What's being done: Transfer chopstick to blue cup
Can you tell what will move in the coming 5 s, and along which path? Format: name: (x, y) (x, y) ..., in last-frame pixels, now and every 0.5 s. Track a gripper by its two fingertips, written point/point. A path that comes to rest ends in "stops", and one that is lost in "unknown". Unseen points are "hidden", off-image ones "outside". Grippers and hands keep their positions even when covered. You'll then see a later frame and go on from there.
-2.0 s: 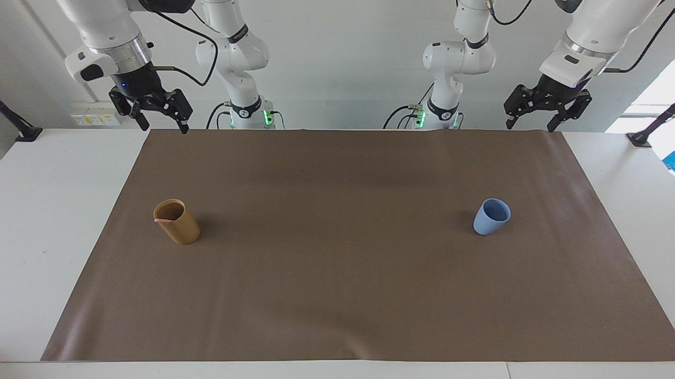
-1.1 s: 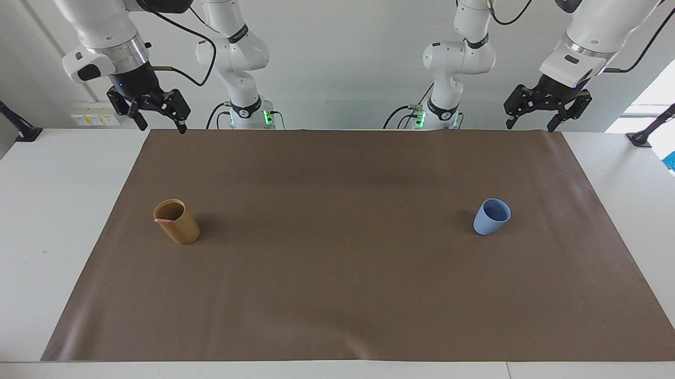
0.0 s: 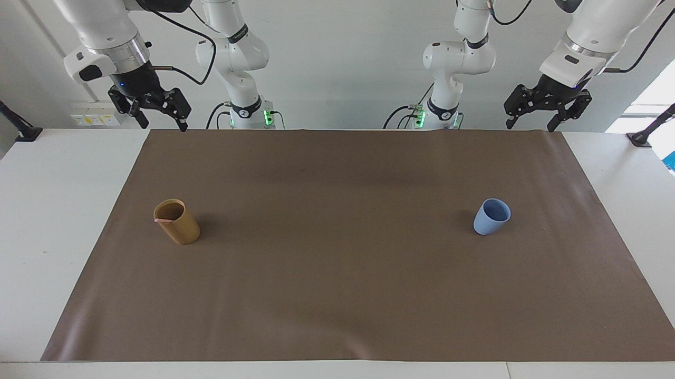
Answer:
robot's left gripper: (512, 126)/(550, 128) (512, 126)/(550, 128) (512, 126)/(550, 128) (512, 126)/(550, 128) (512, 126)/(550, 128) (512, 126)/(551, 129) (521, 130)/(560, 132) (527, 136)/(565, 138) (518, 171)/(553, 174) (507, 199)/(540, 202) (499, 212)/(527, 215)
robot's right gripper: (147, 126)/(183, 129) (147, 126)/(183, 129) (147, 126)/(183, 129) (147, 126)/(183, 129) (146, 131)/(183, 134) (146, 139)/(183, 141) (143, 151)/(183, 149) (129, 170)/(169, 162) (131, 198)/(170, 189) (137, 210)/(176, 199) (139, 214)/(176, 202)

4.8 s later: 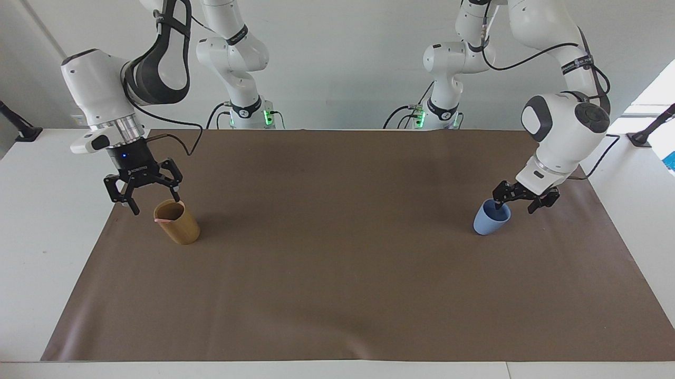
blue cup: (491, 216) (490, 216) (477, 214) (425, 205) (365, 192) (346, 189) stops
pink chopstick: (172, 222) (172, 222) (172, 222) (172, 222) (172, 222) (172, 222) (173, 223) (170, 220) (165, 200) (164, 155) (213, 122)
robot's left gripper: (500, 209)/(531, 212) (503, 216)/(518, 217) (502, 215)/(504, 215) (432, 205)/(433, 206) (374, 188)/(376, 188) (359, 186)/(360, 186) (355, 186)/(356, 186) (349, 187)/(360, 188) (365, 176)/(395, 178) (444, 167)/(478, 170) (521, 139)/(559, 142)
robot's right gripper: (139, 213)/(176, 202) (137, 216)/(175, 205) (138, 221)/(176, 210) (146, 224)/(169, 217) (150, 226)/(171, 219) (157, 225)/(166, 222) (159, 224)/(163, 223) (154, 222)/(157, 221) (148, 201)/(151, 200) (136, 156)/(140, 155) (202, 109)/(207, 109)

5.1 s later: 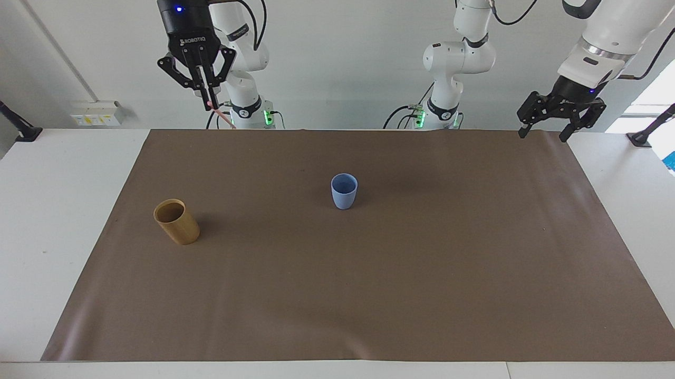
pink chopstick: (223, 117) (267, 111) (306, 118) (338, 148) (349, 171) (350, 177) (349, 183) (353, 190) stops
robot's right gripper: (211, 109)/(216, 108) (262, 103)/(266, 103) (311, 107)/(315, 107) (344, 142)/(347, 141) (360, 173)/(363, 173) (362, 177)/(365, 176) (355, 185)/(360, 184) (342, 184)/(371, 177) (326, 160)/(363, 156) (270, 130)/(311, 133) (218, 119)/(255, 127)

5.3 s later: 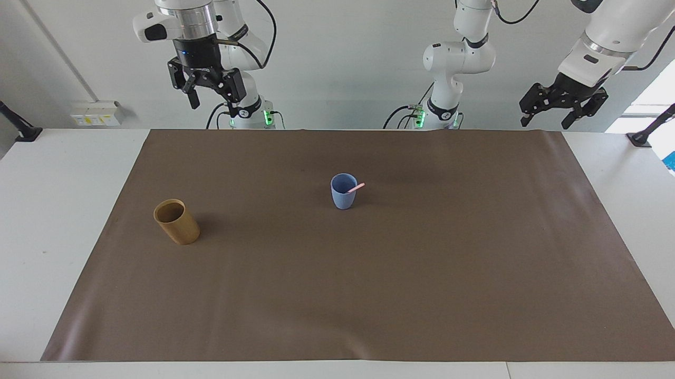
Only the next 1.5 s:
robot's right gripper: (195, 106)/(231, 114) (145, 104)/(182, 111) (147, 115)/(185, 120) (145, 115)/(183, 119)

